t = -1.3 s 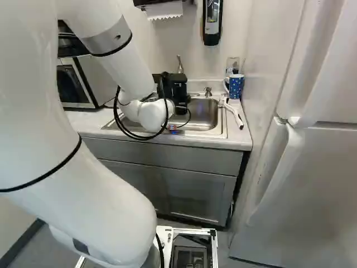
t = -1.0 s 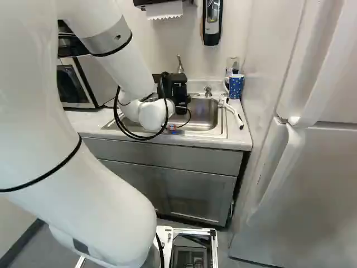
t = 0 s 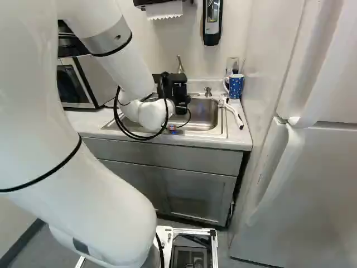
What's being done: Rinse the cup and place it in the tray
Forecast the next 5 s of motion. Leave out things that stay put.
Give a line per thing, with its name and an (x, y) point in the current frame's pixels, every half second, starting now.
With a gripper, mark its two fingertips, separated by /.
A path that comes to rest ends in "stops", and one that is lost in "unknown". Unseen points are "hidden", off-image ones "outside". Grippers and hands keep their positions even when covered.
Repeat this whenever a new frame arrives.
dark blue cup: (180, 101) (178, 101) (174, 100) (165, 98) (157, 96) (150, 95) (144, 94) (141, 95) stops
black robot gripper: (172, 98)/(187, 98) (170, 98)/(186, 98) (166, 97)/(181, 97) (157, 95)/(173, 94) (149, 93)/(165, 92) (142, 91)/(158, 90) (136, 90)/(152, 89) (134, 91)/(150, 91) (134, 89)/(149, 93) (134, 88)/(148, 95) (135, 86)/(147, 97)

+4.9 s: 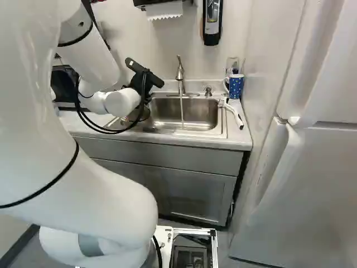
black robot gripper: (135, 87)/(147, 97) (137, 86)/(146, 98) (139, 85)/(144, 99) (141, 85)/(143, 100) (142, 85)/(142, 100) (145, 86)/(140, 100) (146, 86)/(139, 100) (146, 86)/(139, 100) (145, 86)/(140, 100) (143, 85)/(142, 100) (141, 85)/(143, 100)

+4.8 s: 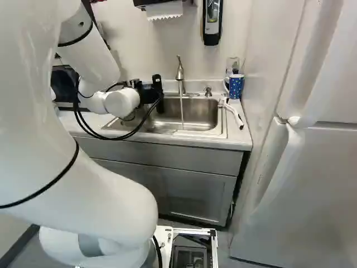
dark blue cup: (141, 93) (141, 93) (140, 93) (140, 93) (140, 94) (140, 95) (141, 95) (140, 93) (137, 89) (133, 85) (129, 85)
black robot gripper: (141, 85)/(143, 100) (140, 85)/(144, 99) (138, 85)/(145, 98) (136, 86)/(147, 97) (135, 88)/(148, 95) (134, 89)/(149, 93) (134, 91)/(150, 91) (133, 89)/(149, 88) (129, 85)/(145, 84) (125, 82)/(140, 82) (121, 82)/(136, 82)

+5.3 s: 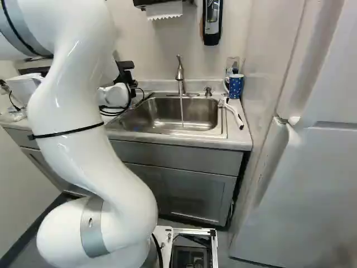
black robot gripper: (120, 83)/(136, 83) (120, 87)/(135, 87) (119, 87)/(136, 87) (114, 87)/(141, 87) (114, 83)/(141, 82) (113, 80)/(140, 79) (113, 77)/(139, 76) (112, 75)/(139, 74) (112, 69)/(139, 68) (118, 63)/(145, 61) (124, 56)/(152, 55)

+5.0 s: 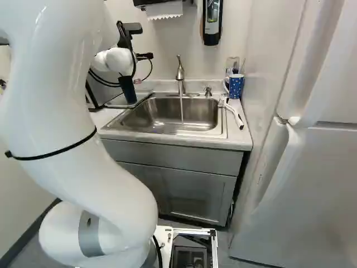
black robot gripper: (124, 56)/(152, 55) (133, 55)/(160, 54) (142, 53)/(169, 52) (150, 52)/(176, 51) (154, 51)/(180, 51) (155, 52)/(180, 52) (155, 53)/(180, 53) (153, 55)/(179, 54) (153, 56)/(180, 55) (155, 57)/(182, 57) (157, 59)/(184, 58)

